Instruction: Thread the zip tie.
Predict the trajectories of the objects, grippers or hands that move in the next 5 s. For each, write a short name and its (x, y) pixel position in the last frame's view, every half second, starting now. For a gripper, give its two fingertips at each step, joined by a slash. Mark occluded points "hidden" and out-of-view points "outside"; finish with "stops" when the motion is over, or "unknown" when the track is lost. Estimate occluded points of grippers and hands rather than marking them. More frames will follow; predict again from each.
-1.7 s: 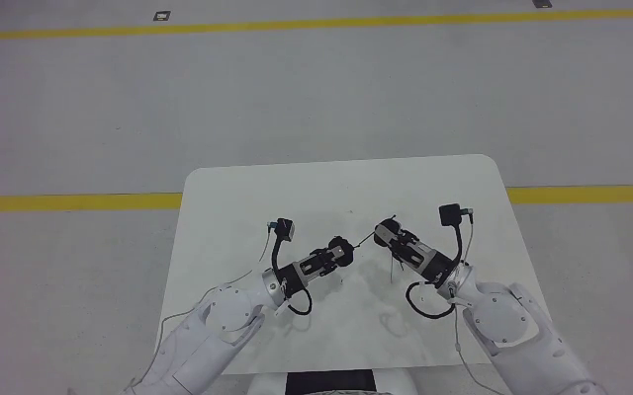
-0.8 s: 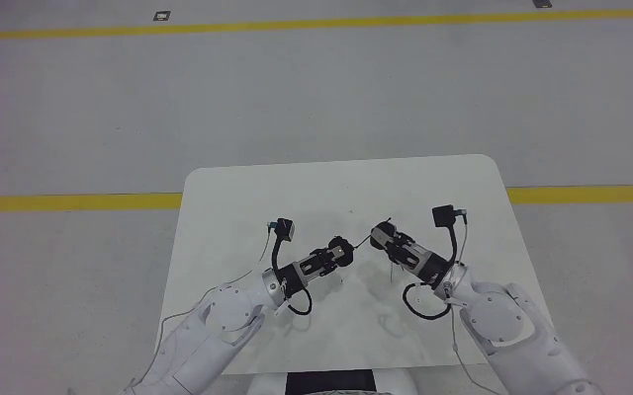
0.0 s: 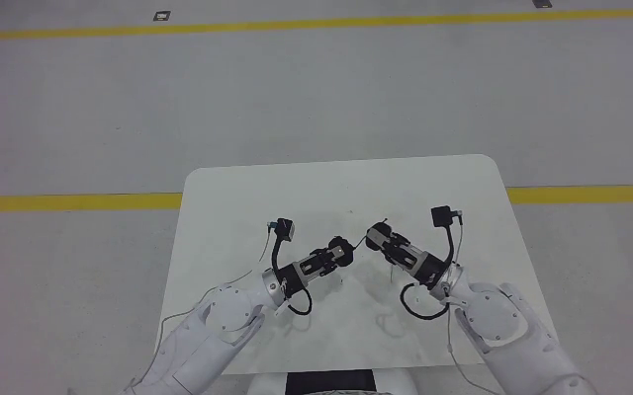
black zip tie: (369, 234) (369, 235) (377, 233) (391, 225) (400, 220) (400, 220) (400, 220) (408, 222) (405, 234) (405, 233) (401, 231)
black zip tie: (343, 252) (343, 252) (343, 252) (343, 252) (345, 253) (352, 258) (357, 263) (345, 264) (352, 268) (352, 264) (350, 252)
left gripper: (350, 248)/(350, 251) (350, 248)/(350, 251) (350, 248)/(350, 251) (350, 248)/(350, 251) (352, 249)/(352, 252) (360, 254)/(360, 256) (365, 259)/(365, 261) (353, 260)/(353, 263) (360, 264)/(360, 267) (360, 260)/(360, 263) (359, 248)/(359, 251)
right gripper: (370, 231)/(372, 231) (370, 232)/(372, 232) (377, 230)/(379, 230) (392, 222)/(394, 221) (402, 217)/(404, 216) (402, 217)/(404, 216) (402, 217)/(404, 216) (409, 219)/(411, 219) (407, 231)/(408, 231) (405, 230)/(408, 230) (402, 228)/(404, 228)

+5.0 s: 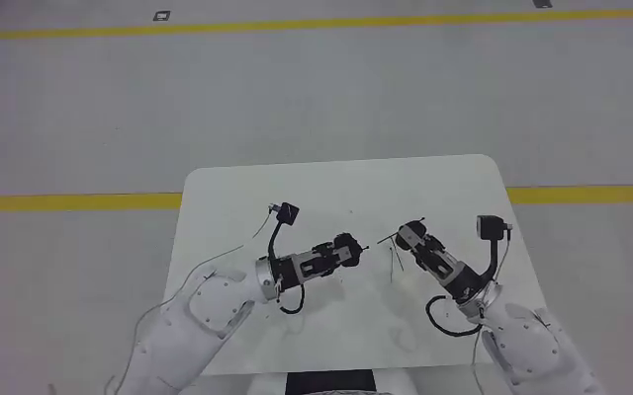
black zip tie: (401, 231) (400, 230) (400, 230) (400, 230) (399, 230) (395, 230) (395, 227) (404, 220) (410, 215) (403, 216) (400, 217)
right gripper: (402, 228)/(404, 228) (401, 228)/(403, 227) (401, 228)/(403, 227) (401, 228)/(403, 227) (400, 228)/(402, 227) (396, 228)/(398, 227) (396, 225)/(398, 224) (405, 219)/(407, 218) (410, 214)/(412, 213) (403, 214)/(405, 213) (401, 215)/(403, 213)

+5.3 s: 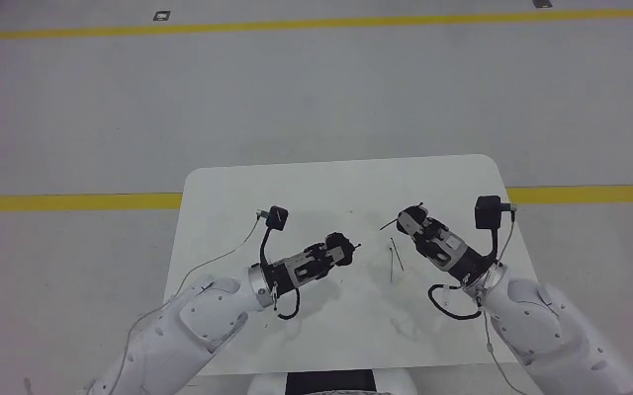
black zip tie: (401, 217) (389, 224) (388, 224) (379, 231) (374, 240) (373, 244) (372, 249) stops
black zip tie: (343, 251) (342, 257) (339, 254) (337, 261) stops
left gripper: (351, 247)/(351, 250) (350, 254)/(350, 257) (348, 252)/(348, 255) (345, 259)/(345, 262) stops
right gripper: (402, 215)/(404, 213) (389, 223)/(391, 221) (387, 224)/(389, 222) (377, 231)/(379, 229) (372, 241)/(374, 239) (371, 244)/(373, 242) (370, 250)/(372, 248) stops

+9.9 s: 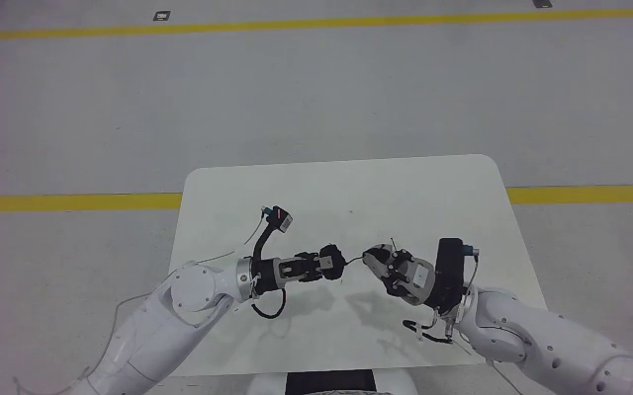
black zip tie: (367, 256) (369, 255) (374, 253) (380, 251) (387, 250) stops
black zip tie: (336, 263) (336, 263) (336, 263) (336, 263) (336, 263) (336, 263) (336, 263) (336, 263) (337, 260) (339, 255) (342, 243)
left gripper: (344, 262)/(344, 265) (344, 262)/(344, 265) (344, 262)/(344, 265) (344, 262)/(344, 265) (344, 262)/(344, 265) (344, 262)/(344, 265) (344, 262)/(344, 265) (344, 262)/(344, 265) (345, 258)/(345, 261) (347, 253)/(347, 256) (350, 240)/(350, 243)
right gripper: (364, 257)/(366, 254) (366, 256)/(368, 253) (372, 253)/(374, 251) (378, 251)/(380, 249) (386, 250)/(388, 248) stops

